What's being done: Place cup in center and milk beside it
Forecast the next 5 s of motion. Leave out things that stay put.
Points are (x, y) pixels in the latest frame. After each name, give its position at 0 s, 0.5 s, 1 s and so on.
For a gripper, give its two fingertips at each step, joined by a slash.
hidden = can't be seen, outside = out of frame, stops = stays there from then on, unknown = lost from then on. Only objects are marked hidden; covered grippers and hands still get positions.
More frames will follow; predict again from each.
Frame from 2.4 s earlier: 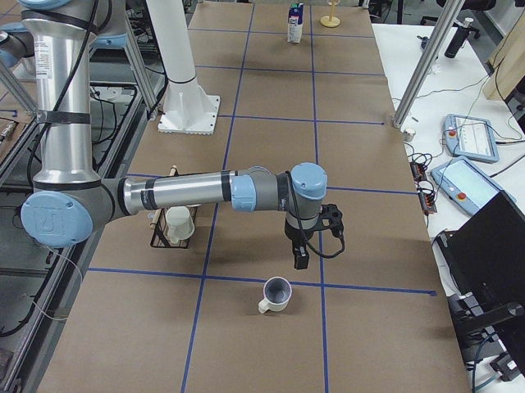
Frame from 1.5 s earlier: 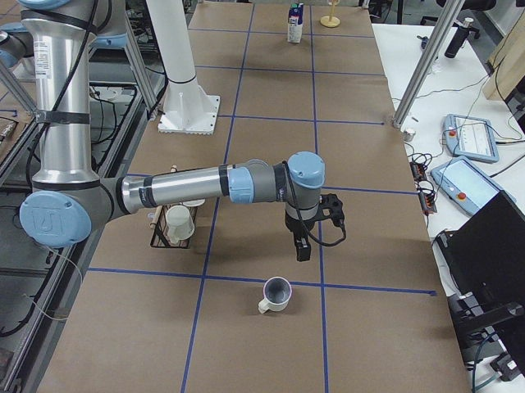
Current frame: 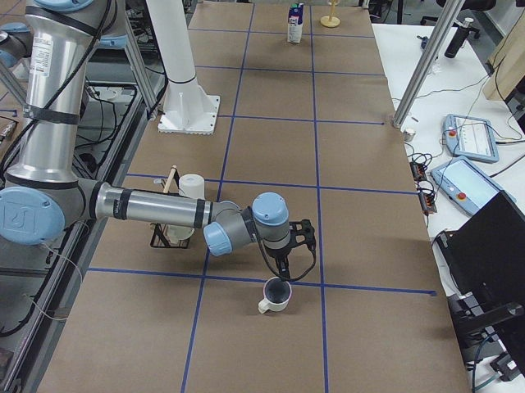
white mug with dark interior: (276, 296) (292, 276) (309, 256) (321, 230) (319, 175) (318, 121) (296, 106) (284, 103) (281, 107) stops
robot's right gripper: (281, 252)/(286, 277) (277, 272)/(279, 284) (289, 264)/(289, 265) (326, 212)/(326, 213) (337, 144)/(337, 145) (317, 109)/(317, 109) (296, 92)/(296, 93) (284, 94)/(284, 95) (283, 98)/(283, 98) (285, 98)/(286, 102) (296, 73)/(296, 86)

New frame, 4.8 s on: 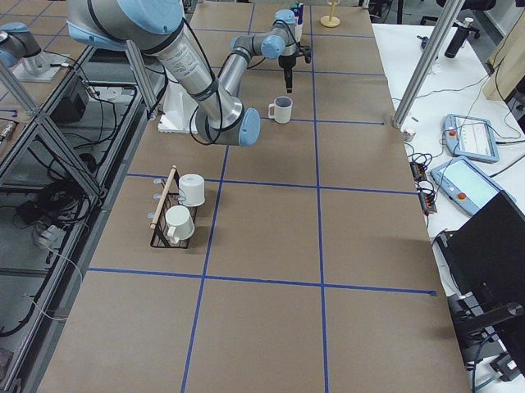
blue and white milk carton: (295, 24) (295, 24) (295, 24) (295, 24) (295, 24) (295, 24) (295, 24) (295, 24) (297, 25) (297, 32) (291, 53)
robot's left gripper: outside outside outside outside outside (300, 3)/(295, 9) (297, 11)/(293, 15) (297, 12)/(295, 15) (296, 11)/(295, 12) (302, 17)/(301, 19) (295, 37)/(295, 40)
robot's right gripper: (289, 83)/(290, 94) (314, 77)/(316, 89) (353, 127)/(361, 143) (345, 193)/(355, 216) (314, 239)/(319, 265) (312, 241)/(316, 268) (312, 241)/(317, 267) (313, 240)/(317, 267) (312, 241)/(317, 268) (311, 242)/(315, 269) (309, 244)/(313, 271)

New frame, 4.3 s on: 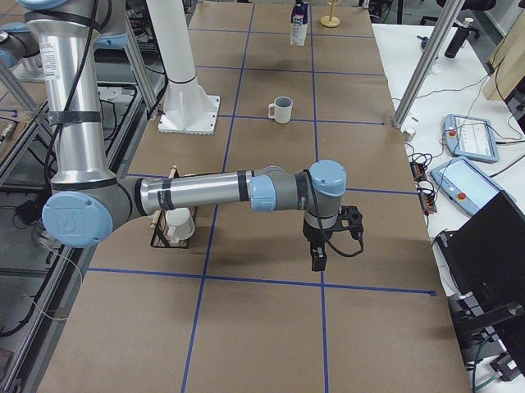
blue and white milk carton: (299, 25) (293, 46) (287, 67) (283, 84) (282, 86) stops
robot's left gripper: (300, 12)/(300, 14) (300, 28)/(300, 31) (287, 57)/(287, 61) (285, 71)/(285, 76) (286, 75)/(286, 79) (293, 63)/(293, 72) (310, 34)/(307, 43) (308, 9)/(305, 17) outside outside outside
robot's right gripper: (311, 242)/(316, 269) (310, 243)/(314, 270) (308, 244)/(312, 271) (308, 245)/(312, 272) (308, 245)/(312, 272) (308, 246)/(312, 273) (308, 246)/(311, 274) (306, 250)/(309, 277) (300, 257)/(302, 285) stops

